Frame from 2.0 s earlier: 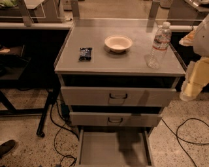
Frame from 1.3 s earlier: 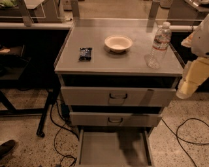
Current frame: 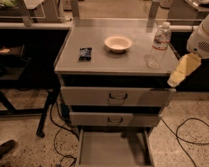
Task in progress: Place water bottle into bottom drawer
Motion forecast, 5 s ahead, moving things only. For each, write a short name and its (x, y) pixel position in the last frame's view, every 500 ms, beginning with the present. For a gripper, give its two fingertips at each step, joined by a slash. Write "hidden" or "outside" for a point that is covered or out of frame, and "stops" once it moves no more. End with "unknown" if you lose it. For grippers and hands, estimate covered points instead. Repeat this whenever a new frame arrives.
white gripper with yellow fingers: (171, 84)/(188, 50) (176, 70)/(197, 48) (175, 67)/(195, 49) (170, 68)/(189, 50) (162, 68)/(178, 51) (157, 66)/(173, 50) (153, 63)/(168, 48) (151, 52)/(161, 41) (150, 48)/(158, 38) (153, 48)/(158, 40) (156, 48)/(159, 42)

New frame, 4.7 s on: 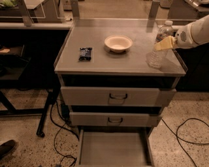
clear plastic water bottle: (161, 45) (163, 44) (163, 44) (164, 43) (180, 45) (178, 43) (185, 48) (194, 59) (194, 77) (190, 93) (186, 107)
white gripper with yellow fingers: (155, 48)/(158, 41) (156, 48)/(159, 42) (156, 48)/(159, 42) (158, 47)/(161, 41) (172, 50)/(174, 43) (171, 47)/(173, 41) (177, 52)/(179, 46) (186, 63)/(187, 56) (186, 81)/(187, 74) (183, 98)/(183, 90) (180, 110)/(180, 104)

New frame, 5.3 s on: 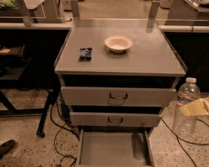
clear plastic water bottle: (186, 108) (176, 119) (160, 134) (159, 137) (154, 143) (149, 146) (146, 148) (143, 150) (140, 152) (138, 153) (138, 154)
white gripper with yellow fingers: (180, 111)/(180, 105) (169, 122)/(170, 117) (153, 136)/(156, 132) (153, 139)/(156, 136) (148, 144)/(153, 142) (144, 147)/(149, 147) (140, 149)/(146, 149) (137, 151)/(144, 152) (135, 153)/(141, 156) (133, 155)/(139, 158) (133, 154)/(139, 158)

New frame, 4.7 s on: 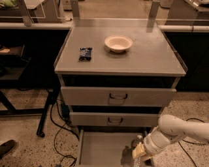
clear plastic water bottle: (138, 154) (138, 154) (136, 152) (134, 151) (130, 151) (127, 150) (127, 150) (126, 149) (126, 148) (125, 148) (124, 147)
white gripper with yellow fingers: (133, 155)/(139, 158) (133, 154)/(139, 158) (132, 151)/(137, 156) (131, 148)/(136, 154) (128, 147)/(133, 154) (126, 146)/(130, 153) (126, 145)/(130, 152) (126, 144)/(130, 151) (126, 143)/(130, 150) (125, 143)/(129, 150) (124, 142)/(128, 149)

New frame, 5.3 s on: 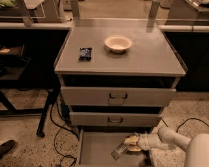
clear plastic water bottle: (124, 147) (123, 148) (122, 148) (122, 149) (123, 151) (123, 151) (123, 152) (122, 152) (121, 153) stops
white gripper with yellow fingers: (124, 142)/(127, 149) (123, 143)/(126, 150) (122, 143)/(125, 151) (121, 144)/(125, 152) (121, 146)/(125, 154) (121, 147)/(125, 154) (121, 147)/(124, 155) (120, 148)/(123, 155) (119, 149)/(122, 156) stops

